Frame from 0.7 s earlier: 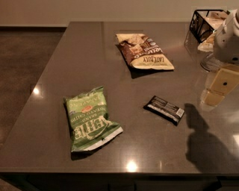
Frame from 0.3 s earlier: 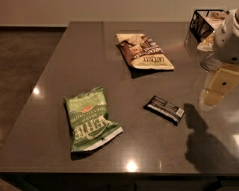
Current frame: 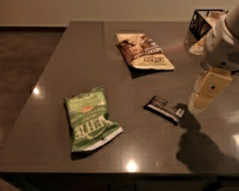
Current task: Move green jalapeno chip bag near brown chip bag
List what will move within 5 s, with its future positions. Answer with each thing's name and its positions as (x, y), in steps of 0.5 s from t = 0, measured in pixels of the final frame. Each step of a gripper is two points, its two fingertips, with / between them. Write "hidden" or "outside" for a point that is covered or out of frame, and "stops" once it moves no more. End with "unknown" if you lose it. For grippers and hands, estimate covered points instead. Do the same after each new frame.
green jalapeno chip bag: (90, 119) (90, 119) (90, 119) (90, 119) (87, 120) (82, 121) (77, 122) (69, 122) (64, 114) (62, 102) (69, 81)
robot gripper: (194, 111)/(190, 51) (174, 119)/(174, 61) (152, 135)/(151, 78) (133, 153)/(131, 96) (118, 159)/(117, 103) (105, 159)/(106, 104) (93, 159)/(95, 106) (87, 143)/(90, 115) (83, 125)/(86, 114) (81, 106)/(83, 101) (86, 80)/(88, 76)

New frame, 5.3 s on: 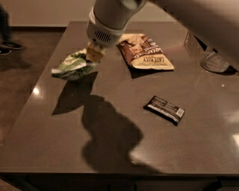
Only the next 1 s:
green jalapeno chip bag: (76, 66) (96, 52) (114, 43)
robot gripper: (91, 61)/(93, 57) (109, 43)/(112, 39) (127, 32)/(129, 29)

